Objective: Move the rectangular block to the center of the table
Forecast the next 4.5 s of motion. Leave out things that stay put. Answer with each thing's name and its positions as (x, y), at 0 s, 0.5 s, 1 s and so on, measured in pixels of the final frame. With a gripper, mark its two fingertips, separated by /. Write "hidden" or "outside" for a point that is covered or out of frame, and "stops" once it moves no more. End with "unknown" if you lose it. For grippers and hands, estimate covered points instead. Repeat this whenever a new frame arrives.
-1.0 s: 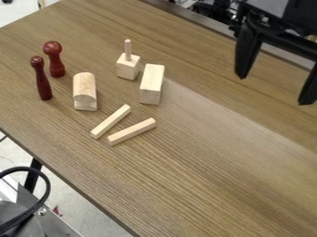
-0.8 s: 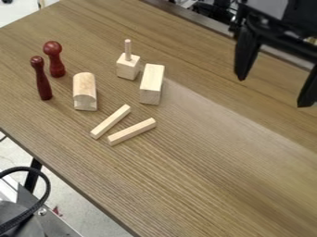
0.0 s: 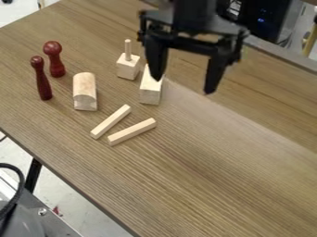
rectangular wooden block: (152, 84) (152, 84) (152, 84) (152, 84) (150, 84) (148, 83) (153, 86) (195, 101) (228, 122) (249, 138)
black robot gripper: (158, 81)/(207, 94) (137, 87)/(177, 103) (130, 81)/(167, 94) (133, 88)/(168, 101) (133, 88)/(164, 98) (134, 85)/(159, 92) (139, 87)/(164, 94) (179, 100)/(206, 111) (212, 120)/(240, 132) (233, 137)/(261, 147)

